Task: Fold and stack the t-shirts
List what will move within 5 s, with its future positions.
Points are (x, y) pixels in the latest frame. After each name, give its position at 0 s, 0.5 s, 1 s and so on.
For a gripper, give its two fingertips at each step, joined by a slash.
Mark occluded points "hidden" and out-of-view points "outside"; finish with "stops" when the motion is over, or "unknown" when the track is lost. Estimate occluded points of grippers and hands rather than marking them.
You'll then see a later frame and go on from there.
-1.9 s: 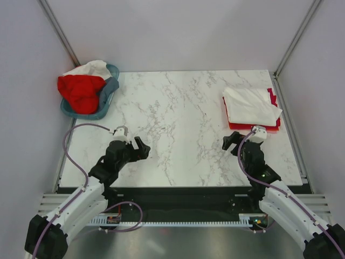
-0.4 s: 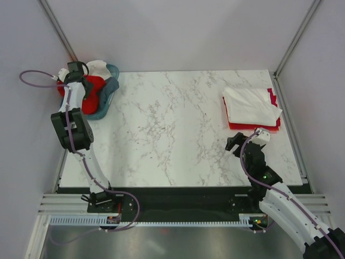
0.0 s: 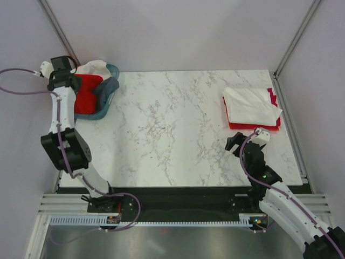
red t-shirt: (82, 92) (81, 81) (119, 93) (168, 82) (175, 106) (160, 135) (156, 137) stops
stack of folded white and red t-shirts: (252, 109) (252, 109) (252, 109) (252, 109) (252, 109) (252, 109) (252, 109) (259, 107) (263, 106) stops
robot's left gripper: (77, 85)/(77, 85) (62, 47)/(62, 47) (79, 16)/(79, 16) (183, 54)/(183, 54) (147, 86)/(147, 86) (124, 132)/(129, 126) (113, 140)/(125, 129) (112, 142)/(126, 131) (112, 142)/(126, 132) (110, 142)/(124, 131) (112, 145)/(125, 134)
robot's right gripper: (228, 139)/(243, 144) (228, 139)/(243, 144) (228, 140)/(243, 145) (228, 139)/(243, 144) (229, 139)/(244, 144) (220, 128)/(232, 130) (216, 118)/(224, 118) (230, 116)/(237, 118) (206, 105)/(216, 105) (182, 108)/(189, 107) (174, 115)/(180, 114)

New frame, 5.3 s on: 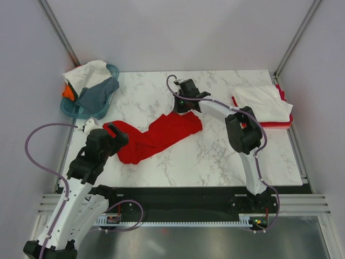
red t-shirt: (155, 137) (164, 120) (181, 122) (193, 127) (194, 127) (194, 127) (194, 127) (194, 127) (194, 116) (198, 98) (199, 111)
robot's left gripper: (112, 145)/(126, 135) (117, 140)/(131, 129) (125, 144)/(138, 134) (132, 131)/(145, 121) (137, 119)/(150, 110) (140, 113)/(152, 104) (141, 108)/(150, 103) (144, 111)/(145, 111) (138, 100)/(138, 100) (105, 74)/(105, 74) (86, 87)/(86, 87)
robot's right gripper: (175, 112)/(175, 112) (195, 85)/(195, 85) (220, 146)/(229, 147) (219, 133)/(230, 135) (227, 130)/(232, 131) (230, 124)/(230, 124) (228, 124)/(228, 124) (229, 123)/(229, 123) (235, 99)/(235, 99) (265, 64)/(265, 64) (314, 57)/(314, 57)

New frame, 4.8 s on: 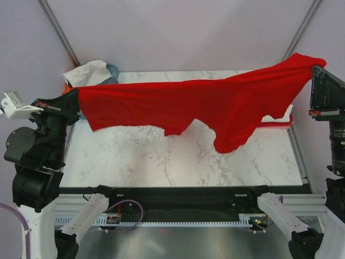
red t-shirt: (206, 103) (184, 129) (179, 115) (200, 125) (194, 145) (173, 157) (174, 143) (174, 129) stops
robot's left gripper: (76, 87)/(76, 87) (116, 96)/(116, 96) (110, 94)/(110, 94) (73, 107)/(73, 107) (103, 103)/(103, 103) (122, 123)/(122, 123) (127, 106)/(127, 106) (117, 106)/(127, 92) (114, 132)/(124, 120) (114, 143)/(120, 135) (112, 146)/(117, 139)
robot's right gripper: (318, 63)/(318, 63) (247, 55)/(247, 55) (241, 55)/(241, 55) (317, 76)/(317, 76) (282, 40)/(282, 40) (223, 89)/(223, 89) (210, 69)/(210, 69) (209, 69)/(220, 73) (221, 106)/(224, 107) (215, 123)/(215, 123) (222, 115)/(222, 115)

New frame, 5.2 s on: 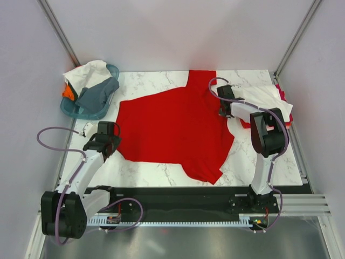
robot's left gripper: (112, 146)/(116, 140) (112, 152)/(115, 146) (114, 148)/(116, 144) (117, 144)/(117, 144) (108, 151)/(108, 151) (106, 152)/(106, 152) (107, 152)/(107, 152) (109, 146)/(109, 146) (111, 145)/(111, 145) stops
robot's right gripper: (227, 115)/(227, 115) (228, 103)/(230, 104) (226, 108)/(229, 109) (229, 135)/(234, 137) (222, 146)/(227, 148) (225, 147)/(225, 147) (227, 136)/(227, 136) (226, 123)/(228, 124) (210, 158)/(216, 158) (211, 165)/(217, 165) (213, 168)/(213, 168)

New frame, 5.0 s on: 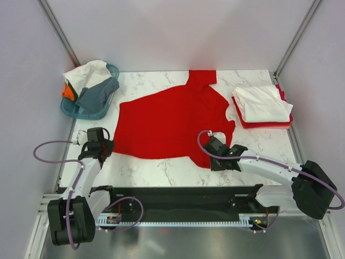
red t-shirt: (177, 123) (178, 126) (178, 128) (178, 128) (178, 128) (178, 128) (178, 121) (178, 114) stops
robot's left gripper: (112, 144)/(112, 144) (111, 143)/(111, 143) (111, 142)/(111, 142) (111, 142)/(111, 142) (111, 141)/(111, 141) (110, 141)/(110, 141) (110, 136)/(110, 136) (111, 133)/(111, 133) (112, 138)/(112, 138) stops
robot's right gripper: (214, 167)/(214, 167) (192, 164)/(192, 164) (196, 166)/(202, 166) (213, 179)/(220, 179) (214, 160)/(214, 160) (212, 139)/(212, 139) (212, 119)/(212, 119) (213, 116)/(216, 116) (216, 156)/(221, 157) (214, 165)/(219, 166) (210, 163)/(216, 164)

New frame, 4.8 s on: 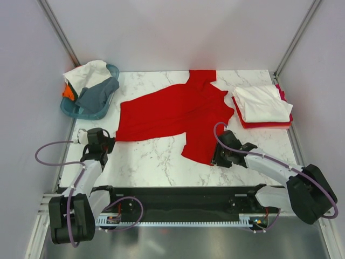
robot's left gripper: (113, 139)/(113, 139) (114, 141)/(114, 141) (114, 153)/(118, 143) (116, 155)/(119, 146) (118, 149)/(118, 149) (119, 149)/(119, 149) (117, 147)/(117, 147) (115, 138)/(115, 138) (117, 133)/(117, 133) (117, 124)/(117, 124) (117, 123)/(117, 123)
robot's right gripper: (211, 163)/(216, 164) (213, 164)/(213, 164) (223, 164)/(223, 164) (224, 165)/(224, 165) (225, 162)/(225, 162) (231, 147)/(231, 147) (231, 139)/(231, 139) (227, 117)/(227, 117) (226, 99)/(226, 99) (226, 92)/(226, 92) (226, 86)/(226, 86)

